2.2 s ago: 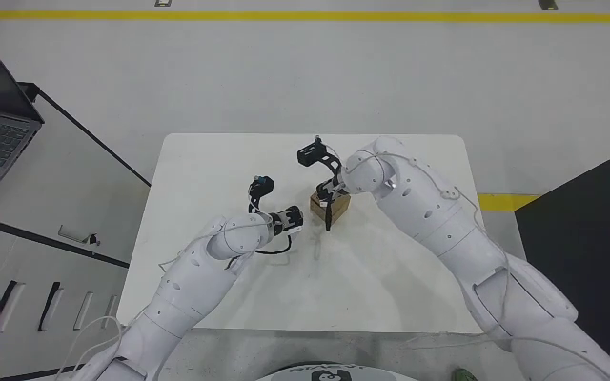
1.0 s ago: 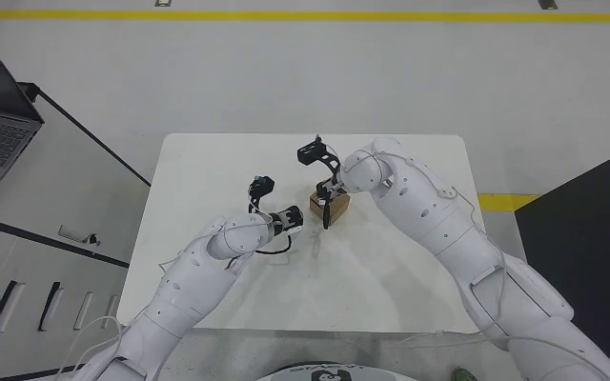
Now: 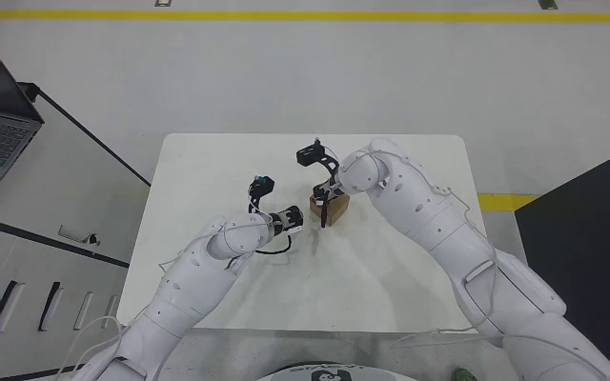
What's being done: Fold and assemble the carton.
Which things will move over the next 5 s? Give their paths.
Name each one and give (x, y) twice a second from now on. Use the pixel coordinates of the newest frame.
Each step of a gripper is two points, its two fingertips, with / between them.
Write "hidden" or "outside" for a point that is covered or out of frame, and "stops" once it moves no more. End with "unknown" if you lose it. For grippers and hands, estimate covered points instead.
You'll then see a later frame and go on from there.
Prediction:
robot's left gripper: (303, 213)/(303, 213) (303, 213)/(303, 213) (303, 213)/(303, 213) (303, 213)/(303, 213) (303, 213)/(303, 213) (303, 213)/(303, 213) (303, 213)/(303, 213) (303, 213)/(303, 213) (300, 214)/(305, 212) (282, 211)/(323, 211) (290, 205)/(331, 222)
robot's right gripper: (318, 199)/(318, 199) (320, 200)/(320, 200) (319, 198)/(320, 198) (322, 204)/(322, 203) (322, 192)/(323, 192) (328, 182)/(352, 187) (345, 173)/(362, 185) (358, 167)/(370, 183) (377, 163)/(381, 183) stops

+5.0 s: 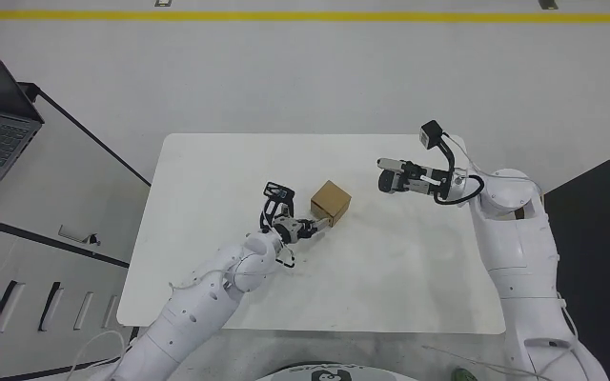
brown cardboard carton: (330, 204) (330, 204) (330, 204) (330, 204) (330, 202) (329, 199) (326, 201) (323, 197) (321, 198) (328, 190) (331, 186)
robot's left gripper: (290, 205)/(331, 222) (296, 192)/(335, 223) (300, 194)/(338, 226) (303, 191)/(342, 222) (304, 195)/(342, 223) (316, 194)/(336, 210) (311, 196)/(329, 218) (309, 195)/(327, 219) (301, 190)/(319, 222) (305, 175)/(324, 213) (310, 168)/(328, 210)

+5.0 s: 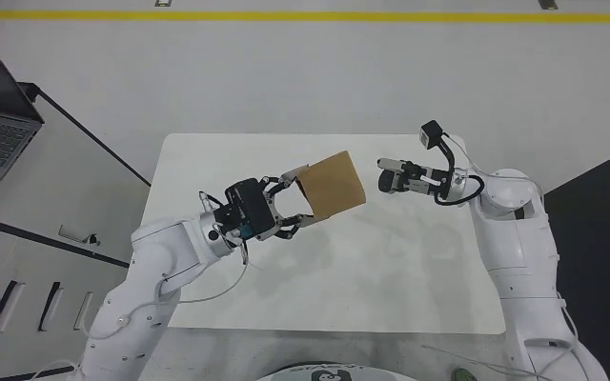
brown cardboard carton: (331, 186) (318, 175) (335, 183) (332, 180) (324, 177) (311, 173) (297, 169) (296, 155) (296, 146) (292, 141) (287, 139)
robot's left gripper: (310, 168)/(328, 210) (296, 155)/(318, 202) (307, 162)/(332, 215) (306, 157)/(333, 213) (297, 156)/(327, 215) (272, 142)/(302, 201) (267, 145)/(289, 199) (269, 128)/(292, 184) (272, 128)/(295, 181) (263, 119)/(288, 173) (270, 111)/(285, 166)

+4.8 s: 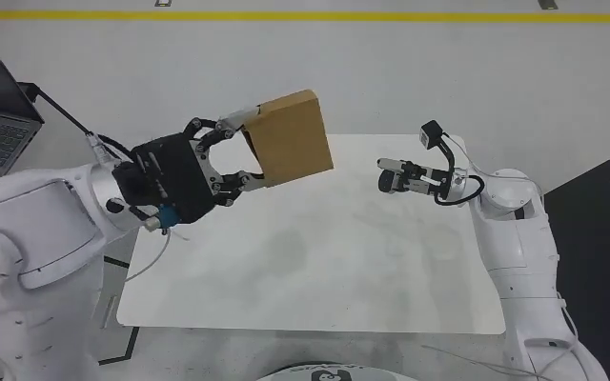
brown cardboard carton: (288, 138) (287, 141) (286, 144) (289, 150) (299, 162) (304, 173) (301, 169) (292, 147) (287, 138) (292, 142) (288, 136)
robot's left gripper: (262, 112)/(282, 170) (265, 119)/(288, 173) (258, 121)/(283, 175) (271, 145)/(292, 190) (274, 147)/(293, 189) (286, 161)/(283, 205) (287, 160)/(278, 202) (285, 148)/(273, 181) (290, 157)/(262, 155) (287, 162)/(235, 131) (291, 169)/(240, 128)

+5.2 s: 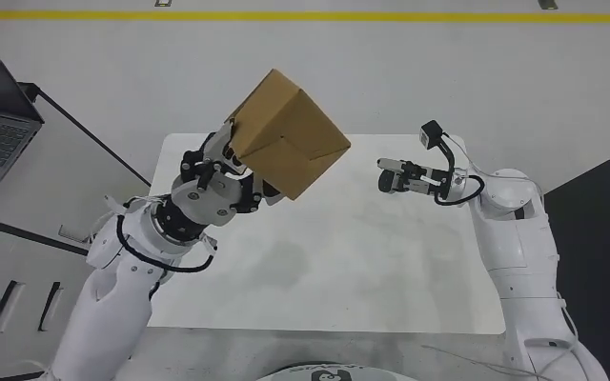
brown cardboard carton: (287, 134) (296, 140) (307, 151) (321, 170) (323, 178) (312, 169) (307, 163) (295, 145) (296, 143) (291, 142) (286, 141)
robot's left gripper: (292, 168)/(243, 127) (297, 159)/(259, 130) (303, 165)/(272, 152) (308, 168)/(306, 197) (307, 167)/(313, 211) (294, 156)/(308, 215) (284, 141)/(303, 201) (268, 121)/(292, 179) (269, 119)/(292, 174) (280, 128)/(293, 163) (268, 126)/(289, 160)

